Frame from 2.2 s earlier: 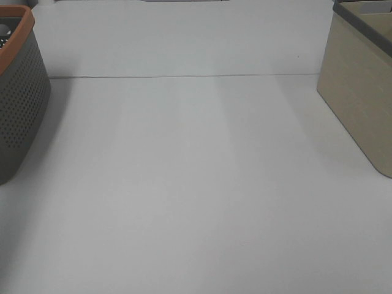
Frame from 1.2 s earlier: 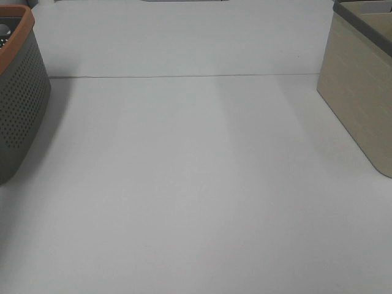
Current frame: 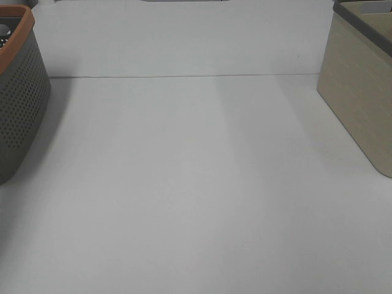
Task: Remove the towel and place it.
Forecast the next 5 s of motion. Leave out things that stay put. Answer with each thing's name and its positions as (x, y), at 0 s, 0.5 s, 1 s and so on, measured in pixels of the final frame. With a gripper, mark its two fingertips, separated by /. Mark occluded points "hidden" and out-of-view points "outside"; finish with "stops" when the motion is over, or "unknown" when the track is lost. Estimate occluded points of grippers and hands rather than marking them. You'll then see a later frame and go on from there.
dark gray towel: hidden hidden hidden hidden (21, 15) (74, 17) (106, 38) (110, 64) (146, 77) (163, 82) (161, 81)
right gripper: outside outside outside outside outside outside outside outside (334, 98)/(343, 96) (216, 128)/(230, 125) (154, 119)/(182, 120)

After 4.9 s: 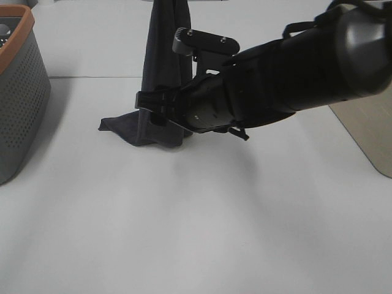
dark gray towel: (162, 81) (161, 81) (158, 81) (156, 81) (155, 81) (145, 73) (124, 62) (117, 61) (146, 58) (178, 54) (192, 50)
right gripper: (160, 119)/(186, 121) (138, 119)/(172, 118) (148, 125)/(182, 126) (162, 133)/(185, 132) (172, 138)/(183, 136) (159, 119)/(162, 118) (135, 94)/(138, 92) (130, 92)/(132, 89) outside outside outside

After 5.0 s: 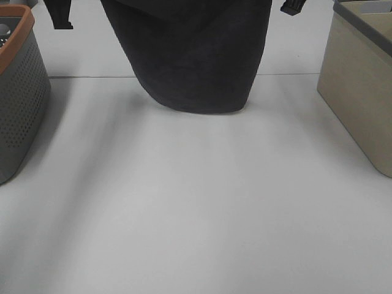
dark gray towel: (192, 50) (206, 43) (208, 46) (211, 78) (204, 103) (199, 126) (199, 139) stops
left gripper: outside outside outside (122, 71)/(121, 75) (119, 119)/(117, 122) (116, 148)/(109, 156) (122, 141)/(96, 161) (134, 135)/(92, 162) outside outside outside
right gripper: outside outside (274, 14)/(275, 11) (283, 56)/(284, 53) (280, 112)/(281, 108) (281, 154)/(285, 143) (286, 160)/(295, 136) (285, 155)/(297, 128) (285, 151)/(297, 125) (285, 148)/(297, 121) (282, 127)/(294, 103)

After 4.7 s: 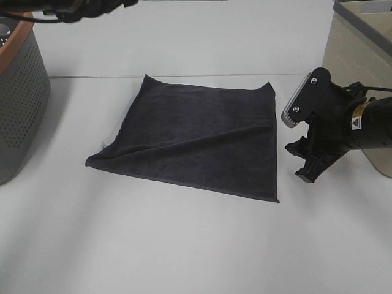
right gripper: (285, 147)/(298, 120) (280, 109)/(290, 87) (274, 71)/(283, 55) outside outside outside outside outside outside outside outside

